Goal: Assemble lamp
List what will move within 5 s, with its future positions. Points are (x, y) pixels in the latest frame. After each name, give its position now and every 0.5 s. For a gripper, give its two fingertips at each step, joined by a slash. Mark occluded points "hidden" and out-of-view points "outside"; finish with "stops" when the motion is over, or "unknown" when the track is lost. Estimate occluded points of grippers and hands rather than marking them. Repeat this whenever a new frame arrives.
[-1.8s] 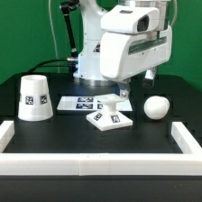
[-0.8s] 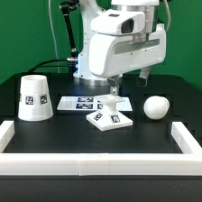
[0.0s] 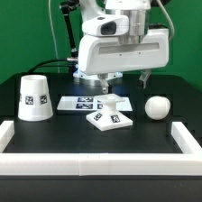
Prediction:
white square lamp base: (110, 114) (110, 114) (110, 114) (110, 114) (110, 114) (109, 114) (113, 120) (125, 128) (138, 136) (144, 135) (157, 139)
gripper: (110, 93)/(138, 89) (104, 94)/(130, 90) (98, 97)/(122, 92) (96, 102)/(120, 96) (97, 106)/(121, 101) (100, 105)/(118, 101) (101, 109)/(120, 105) (116, 119)/(137, 115) (128, 126)/(152, 122) (131, 125)/(158, 122) (145, 129)/(172, 126)

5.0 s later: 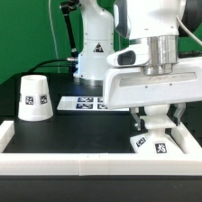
white square lamp base: (157, 139) (159, 141) (161, 142) (162, 144) stops
gripper: (145, 129)/(172, 126) (151, 135)/(179, 132) (146, 135)/(180, 131) (138, 116)/(172, 113) (136, 105)/(167, 102) (135, 105)/(166, 103) (136, 102)/(166, 102) (140, 101)/(168, 102) (142, 101)/(170, 102) (136, 102)/(164, 103) (138, 96)/(167, 99)

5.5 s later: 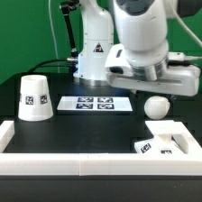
white lamp bulb: (157, 108) (156, 108) (156, 107) (155, 107) (154, 107) (152, 99) (150, 91) (149, 88) (147, 86) (144, 83) (142, 81)
gripper: (142, 97)/(171, 100) (143, 101)/(171, 103) (141, 103)/(169, 106) (141, 106)/(168, 110) (143, 107)/(165, 110) (140, 101)/(163, 102) (137, 88)/(162, 89) (135, 94)/(161, 93) (134, 85)/(161, 83) (132, 84)/(160, 81) (128, 79)/(157, 77)

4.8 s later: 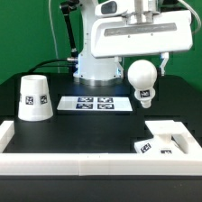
white lamp bulb: (143, 81) (142, 80) (140, 79) (139, 78) (161, 78) (162, 83) (164, 87) (166, 90) (167, 93) (164, 100) (166, 102)
gripper: (128, 78)/(157, 76) (125, 81)/(153, 80) (124, 74)/(153, 74) (123, 70)/(154, 71) (145, 69)/(176, 70) (146, 73)/(178, 73) (146, 79)/(178, 80) (152, 80)/(183, 81) (151, 85)/(181, 85) (149, 91)/(180, 92) (151, 93)/(180, 93)

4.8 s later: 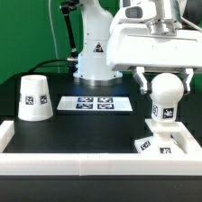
gripper: (151, 92)/(181, 93) (150, 92)/(183, 93) (150, 90)/(185, 90) (146, 85)/(181, 85) (149, 91)/(184, 88) (144, 96)/(179, 93) (148, 97)/(177, 93) (147, 96)/(179, 94) (147, 95)/(179, 95) (153, 95)/(178, 98) (157, 95)/(172, 100)

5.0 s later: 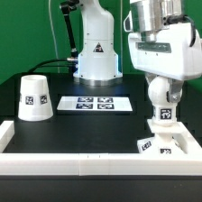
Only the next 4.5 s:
gripper: (157, 95)/(172, 100) (155, 95)/(176, 101) (153, 98)/(187, 99) (149, 99)/(188, 97) (148, 100)/(185, 96) (151, 100)/(181, 95) (154, 103)/(173, 96) (160, 103)/(168, 95) (164, 103)/(171, 96) (159, 102)/(175, 97)

